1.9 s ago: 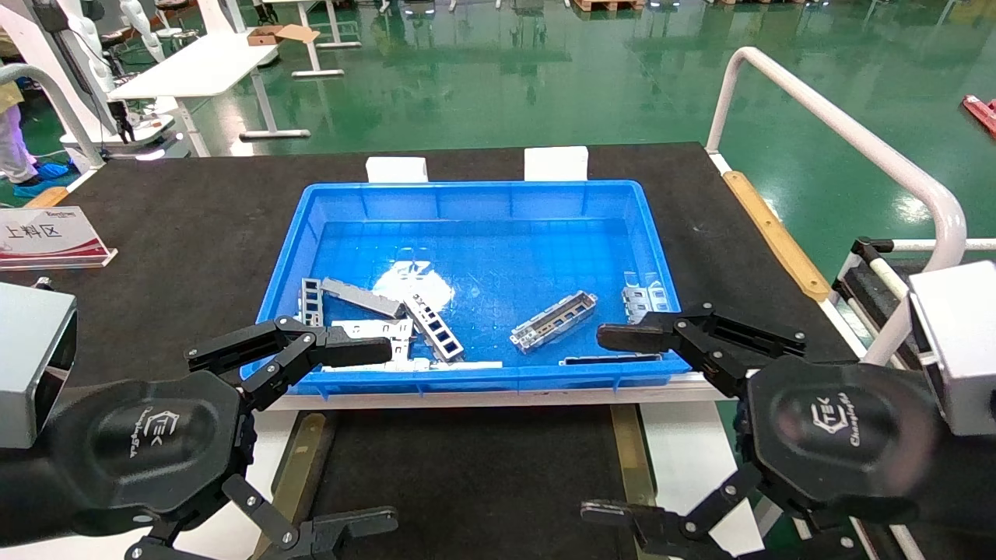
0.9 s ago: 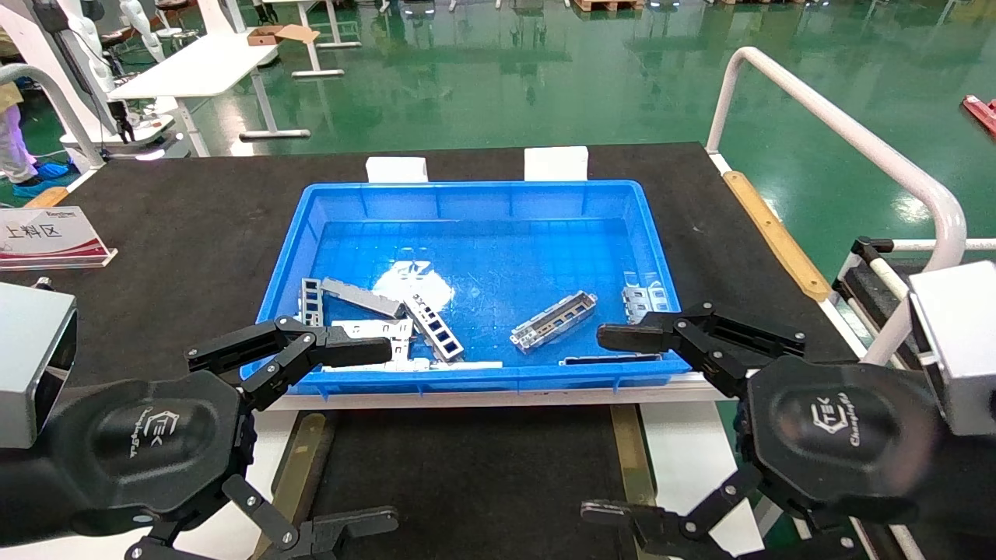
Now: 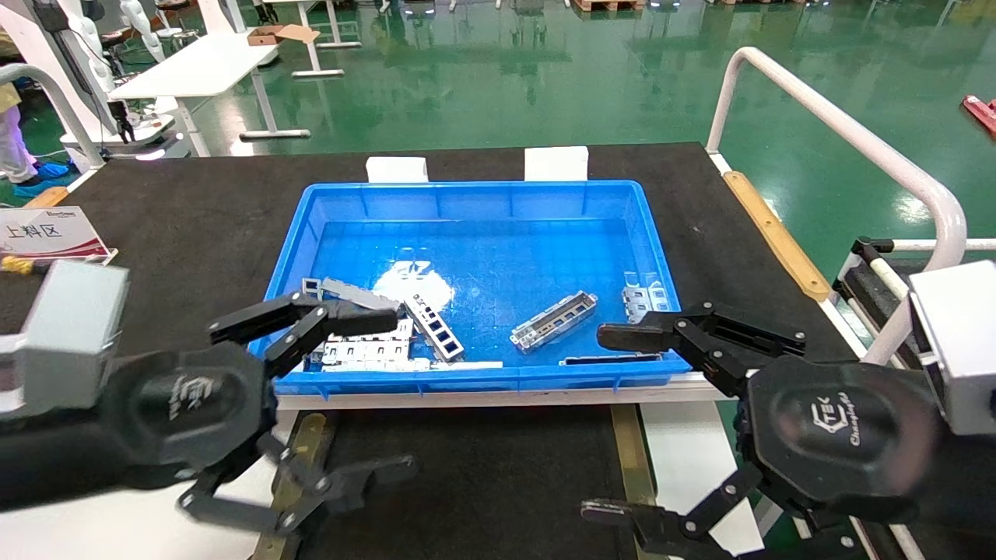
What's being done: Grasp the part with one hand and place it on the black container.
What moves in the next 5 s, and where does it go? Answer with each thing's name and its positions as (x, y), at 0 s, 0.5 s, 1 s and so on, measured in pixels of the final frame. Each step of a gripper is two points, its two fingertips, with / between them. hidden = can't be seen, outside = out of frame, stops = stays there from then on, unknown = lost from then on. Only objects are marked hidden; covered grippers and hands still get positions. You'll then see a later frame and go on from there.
grey slotted metal bracket: (554, 320) (554, 320) (554, 320) (554, 320) (554, 320) (554, 320) (554, 320) (543, 313) (534, 307) (542, 289) (549, 286)
robot's left gripper: (385, 428)/(374, 311) (473, 345)/(448, 266) (534, 276)/(499, 224) (554, 284)/(517, 239) (567, 314)/(529, 271) (563, 326)/(525, 285) (550, 329)/(514, 293) (534, 322)/(510, 298) (527, 315)/(516, 304) (536, 298)/(526, 287) (539, 283)/(530, 270)
robot's right gripper: (618, 499)/(624, 361) (618, 499)/(624, 361) (618, 499)/(624, 361) (618, 499)/(624, 361) (618, 499)/(624, 361) (618, 499)/(624, 361) (615, 494)/(621, 364) (602, 469)/(608, 379) (594, 438)/(597, 403) (594, 424)/(594, 416) (594, 423)/(594, 417)

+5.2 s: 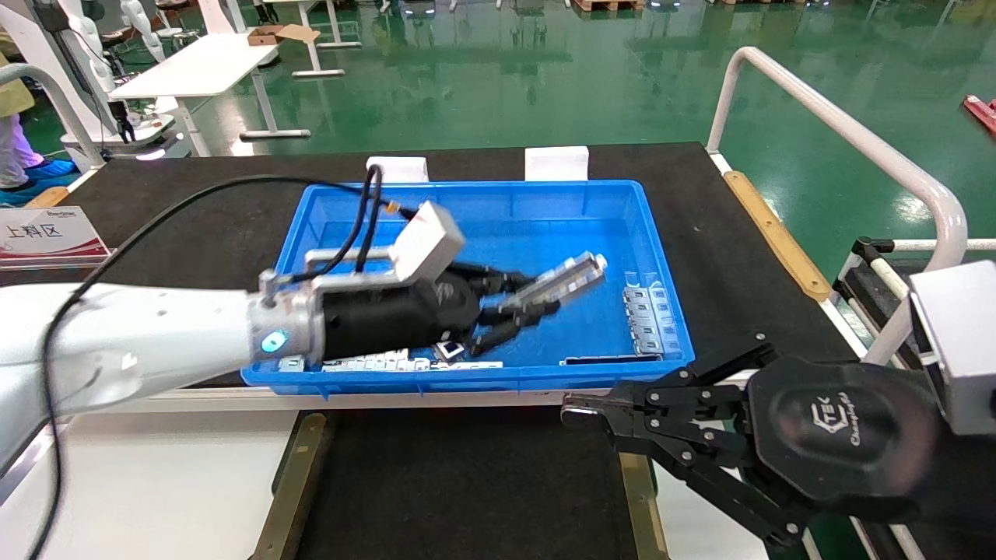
grey slotted metal bracket: (551, 289) (549, 456) (545, 551) (534, 516) (520, 498) (507, 480) (497, 466) stops
robot's left gripper: (538, 309)/(530, 294) (529, 455)/(522, 437) (527, 548)/(516, 536) (523, 517)/(511, 513) (505, 470)/(493, 469) (494, 465)/(482, 466) (490, 468)/(478, 470) (489, 471)/(476, 473) (497, 466)/(472, 469) (514, 475)/(474, 472) (512, 507)/(469, 482)
robot's right gripper: (594, 423)/(594, 417) (594, 423)/(594, 417) (594, 423)/(594, 417) (594, 423)/(594, 417) (594, 423)/(594, 417) (594, 423)/(594, 417) (594, 423)/(594, 417) (594, 426)/(594, 414) (595, 445)/(599, 398) (606, 478)/(612, 373) (617, 497)/(623, 363)

